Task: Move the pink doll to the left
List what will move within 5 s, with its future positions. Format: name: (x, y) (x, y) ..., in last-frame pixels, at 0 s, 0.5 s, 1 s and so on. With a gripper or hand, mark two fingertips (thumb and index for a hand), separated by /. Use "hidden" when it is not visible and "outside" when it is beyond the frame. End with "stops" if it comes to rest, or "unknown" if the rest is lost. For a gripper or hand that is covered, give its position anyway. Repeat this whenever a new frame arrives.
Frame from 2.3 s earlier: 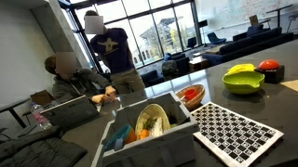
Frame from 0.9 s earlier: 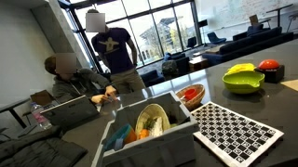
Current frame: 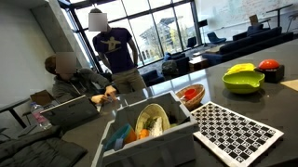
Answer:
seated person's left hand (as seen in image): (105, 96)/(109, 100) (105, 96)/(109, 100) (98, 96)/(101, 99) outside outside outside outside outside outside outside outside
seated person's right hand (as seen in image): (109, 96)/(115, 99) (109, 96)/(115, 99) (109, 97)/(116, 100) (100, 100)/(105, 104) (93, 103)/(96, 107) stops

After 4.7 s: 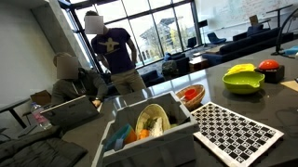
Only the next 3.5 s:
pink plush doll: hidden (294, 95) (287, 100) (278, 118) stops
robot gripper: outside (292, 94)/(296, 94) (283, 101)/(289, 100) (270, 118)/(277, 117) (268, 122)/(278, 120) (261, 119)/(288, 114) (261, 100)/(292, 97) (287, 79)/(296, 78)
seated person's right hand (as seen in image): (93, 103)/(96, 107) (93, 103)/(96, 107) (93, 103)/(96, 107) (93, 103)/(96, 106) (93, 103)/(96, 106) (93, 101)/(97, 105) (90, 98)/(95, 102) outside

